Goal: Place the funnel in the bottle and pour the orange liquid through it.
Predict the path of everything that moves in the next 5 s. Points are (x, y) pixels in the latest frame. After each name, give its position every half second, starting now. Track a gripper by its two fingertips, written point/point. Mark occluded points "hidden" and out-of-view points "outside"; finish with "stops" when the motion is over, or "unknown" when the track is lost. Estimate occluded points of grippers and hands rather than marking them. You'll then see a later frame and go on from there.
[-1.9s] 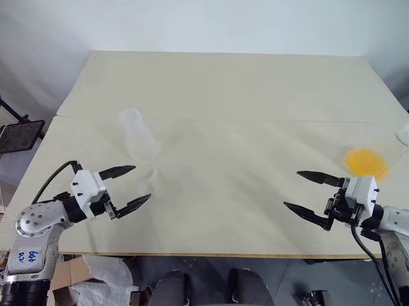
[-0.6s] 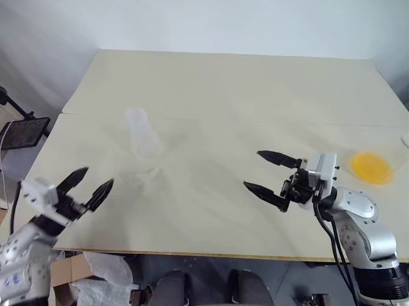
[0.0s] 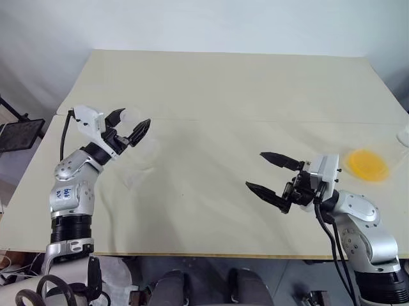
translucent plastic bottle: (139, 135) (139, 135) (211, 144) (247, 150) (249, 151) (245, 151) stops
clear funnel: (135, 178) (135, 178) hidden hidden hidden (135, 178) (135, 178) (135, 178) (150, 168) (191, 140) (230, 115)
left gripper: (126, 108)/(151, 119) (134, 112)/(150, 120) (213, 119)/(228, 138) (258, 125)/(269, 152) (232, 133)/(243, 162) (147, 149)/(163, 171) (79, 187)/(101, 203) (106, 180)/(121, 192) (146, 164)/(152, 172) (189, 138)/(193, 144) (229, 115)/(232, 119)
right gripper: (259, 154)/(245, 182) (260, 154)/(245, 182) (305, 166)/(282, 190) (328, 174)/(299, 195) (316, 171)/(288, 195) (277, 163)/(260, 195) (245, 171)/(239, 209) (251, 181)/(244, 216) (267, 181)/(254, 213) (289, 175)/(269, 203) (317, 165)/(286, 188)

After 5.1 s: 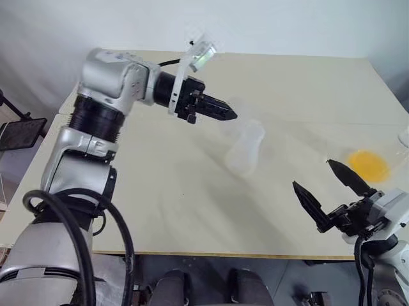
clear funnel: (237, 113) (251, 126) (252, 124) (250, 124) (252, 125) (258, 126) (250, 124) stops
clear conical flask: (380, 155) (380, 155) (380, 155) (380, 155) (380, 155) (386, 159) (377, 153) (377, 153) (377, 153) (377, 153) (369, 143)
left gripper: (235, 113)/(238, 117) (245, 124)/(247, 128) (252, 118)/(254, 121) (218, 101)/(225, 121) (153, 143)/(163, 168) (171, 161)/(178, 189) (178, 157)/(185, 185) (177, 159)/(186, 187) (178, 153)/(187, 181) (183, 156)/(191, 185) (181, 156)/(191, 185)
right gripper: (327, 159)/(293, 181) (324, 161)/(289, 182) (320, 164)/(284, 183) (319, 161)/(283, 180) (302, 163)/(276, 190) (373, 189)/(336, 203) (408, 189)/(387, 191) (408, 147)/(407, 150) (408, 131)/(388, 136) (406, 121)/(382, 124) (398, 112)/(374, 117)

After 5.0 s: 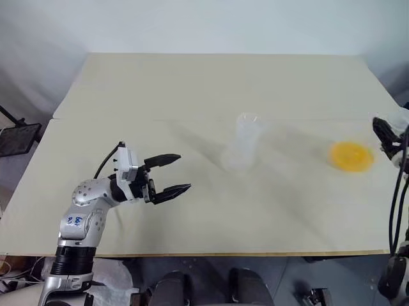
clear conical flask: (369, 143) (303, 119) (294, 109) (300, 99) (301, 92) (304, 86) (306, 82) (306, 83) (308, 82) (309, 80) (309, 78)
left gripper: (181, 156)/(191, 185) (181, 154)/(192, 182) (186, 148)/(199, 175) (191, 146)/(204, 173) (192, 146)/(206, 173) (193, 146)/(207, 173) stops
right gripper: (398, 112)/(374, 117) (311, 92)/(286, 105) (282, 92)/(268, 118) (273, 88)/(268, 117) (268, 89)/(267, 119) (268, 86)/(267, 117) (269, 84)/(268, 116) stops

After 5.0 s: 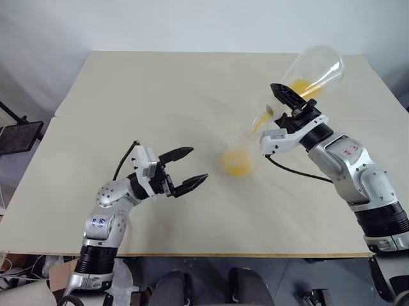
clear conical flask: (309, 78) (307, 74) (307, 71) (307, 69) (308, 67) (309, 64) (309, 64) (310, 65) (308, 67) (307, 69) (335, 105)
right gripper: (270, 84)/(270, 115) (268, 81)/(269, 113) (267, 79)/(268, 111) (267, 78)/(268, 111) (267, 77)/(269, 109) (267, 75)/(270, 108) (267, 75)/(270, 108) (268, 75)/(271, 108) (268, 76)/(270, 109) (268, 78)/(269, 111) (323, 93)/(316, 116)

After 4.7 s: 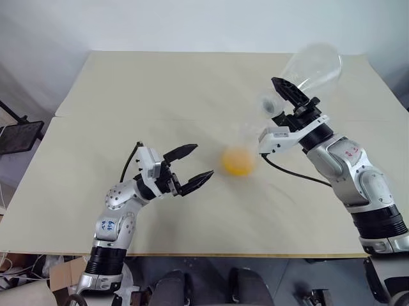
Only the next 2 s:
clear conical flask: (307, 76) (354, 124) (387, 161) (392, 171) (391, 171)
right gripper: (271, 78)/(269, 112) (357, 103)/(348, 118) (408, 129)/(401, 134) (408, 147)/(408, 152) outside

